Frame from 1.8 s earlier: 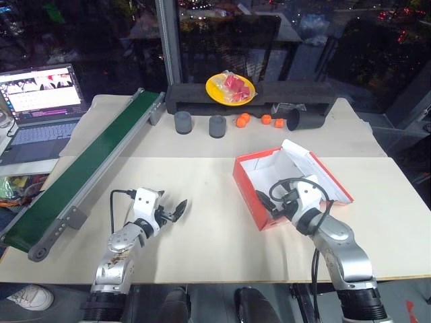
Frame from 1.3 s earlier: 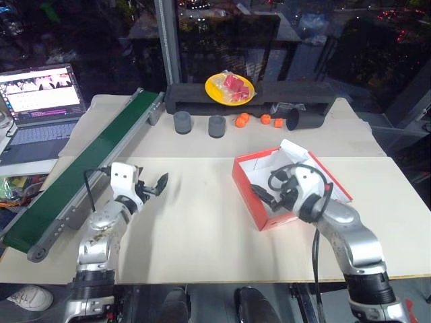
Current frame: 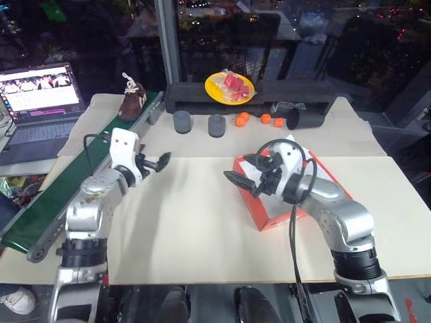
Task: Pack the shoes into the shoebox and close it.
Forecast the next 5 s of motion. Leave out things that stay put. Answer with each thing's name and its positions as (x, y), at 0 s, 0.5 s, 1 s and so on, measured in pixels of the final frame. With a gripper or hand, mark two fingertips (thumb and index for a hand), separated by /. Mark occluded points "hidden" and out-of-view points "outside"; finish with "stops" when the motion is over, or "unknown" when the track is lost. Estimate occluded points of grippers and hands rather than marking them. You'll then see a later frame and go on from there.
brown shoe with white laces: (133, 102) (115, 118) (97, 134) (99, 136) (132, 114) (180, 93) (221, 87) (252, 87) (261, 89) (272, 90) (279, 133)
left gripper: (170, 152)/(145, 145) (139, 156)/(114, 147) (107, 160)/(82, 150) (105, 152)/(84, 142) (136, 129)/(116, 120) (177, 108)/(162, 98) (218, 103)/(204, 95) (249, 101)/(235, 95) (260, 97)/(242, 91) (238, 81)/(214, 76) (202, 104)/(181, 95)
right gripper: (224, 172)/(242, 157) (216, 175)/(234, 158) (208, 178)/(226, 159) (207, 169)/(224, 152) (214, 144)/(226, 133) (222, 113)/(233, 112) (249, 96)/(246, 107) (263, 85)/(259, 99) (263, 85)/(268, 91) (275, 89)/(281, 91) (279, 128)/(286, 121)

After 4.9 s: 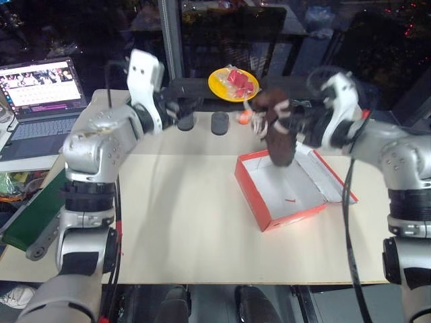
brown shoe with white laces: (278, 127) (284, 157) (289, 181) (290, 178) stops
brown shoe with white laces: hidden hidden (129, 76) (130, 102) (112, 122) (96, 141) (96, 150) (113, 145) (167, 140) (221, 136) (254, 126)
red shoebox with hinged lid: (286, 186) (289, 186) (293, 185) (295, 181) stops
left gripper: (203, 100)/(182, 92) (198, 120)/(177, 110) (194, 136)/(173, 125) (181, 138)/(159, 129) (132, 154)/(108, 150) (87, 171)/(63, 169) (96, 171)/(73, 166) (119, 160)/(98, 153) (171, 156)/(151, 148) (223, 152)/(205, 143) (239, 148)/(219, 139)
right gripper: (277, 122)/(286, 116) (283, 152)/(290, 145) (285, 173)/(292, 165) (269, 156)/(279, 146) (223, 131)/(240, 114) (210, 159)/(226, 141) (215, 158)/(232, 140) (220, 154)/(238, 138) (239, 136)/(249, 131) (258, 117)/(260, 124) (277, 100)/(277, 112)
human hand: outside outside (101, 64)/(111, 59) (16, 76)/(28, 65) outside outside outside outside outside outside outside

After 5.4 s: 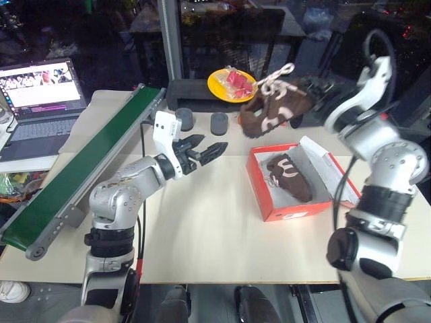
brown shoe with white laces: (277, 109) (289, 140) (286, 181) (279, 190) (273, 198) (274, 199) (276, 200) (277, 199) (278, 199) (280, 199) (283, 200)
red shoebox with hinged lid: (295, 181) (295, 182) (294, 184) (291, 188) (288, 192) (288, 194) (288, 195) (288, 195) (288, 195) stops
left gripper: (228, 143)/(205, 135) (216, 146)/(193, 137) (210, 145)/(186, 136) (209, 144)/(184, 135) (208, 143)/(182, 134) (218, 145)/(193, 133) (228, 148)/(204, 133) (232, 152)/(211, 135) (237, 156)/(218, 136) (237, 161)/(219, 139) (239, 170)/(224, 146)
right gripper: (301, 81)/(302, 94) (303, 111)/(305, 115) (287, 157)/(293, 152) (274, 178)/(282, 173) (260, 200)/(271, 193) (259, 187)/(271, 175) (259, 176)/(271, 160) (264, 191)/(274, 179) (268, 205)/(277, 197) (275, 199)/(277, 187) (299, 199)/(293, 181)

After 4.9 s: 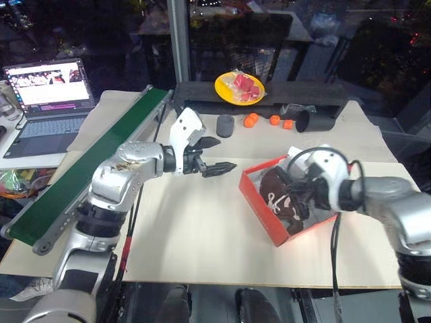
brown shoe with white laces: (284, 200) (282, 199) (281, 198) (275, 192) (267, 185) (269, 186) (256, 175) (241, 159) stops
red shoebox with hinged lid: (292, 195) (291, 194) (290, 194) (285, 188) (278, 182) (279, 182) (268, 173) (257, 161) (255, 161) (259, 160) (240, 156)
left gripper: (237, 166)/(221, 142) (244, 188)/(238, 161) (242, 186)/(236, 157) (238, 181)/(230, 153) (238, 181)/(230, 153) (239, 178)/(230, 151) (240, 175)/(231, 147) (240, 171)/(231, 142) (239, 171)/(231, 142) (239, 172)/(230, 141) (237, 168)/(228, 140)
right gripper: (284, 189)/(277, 170) (359, 241)/(353, 225) (334, 240)/(341, 218) (317, 221)/(325, 199) (283, 213)/(291, 187) (300, 227)/(306, 200) (271, 233)/(272, 210) (240, 214)/(238, 192) (260, 204)/(262, 184) (273, 188)/(281, 174) (260, 174)/(263, 145)

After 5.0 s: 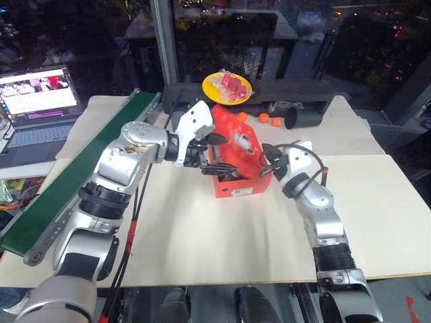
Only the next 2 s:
left gripper: (237, 168)/(228, 140) (222, 166)/(209, 140) (220, 171)/(203, 148) (213, 172)/(195, 155) (189, 205)/(168, 194)
right gripper: (260, 174)/(263, 145) (222, 191)/(218, 170) (234, 192)/(228, 174) (292, 167)/(317, 158) (296, 205)/(323, 203)

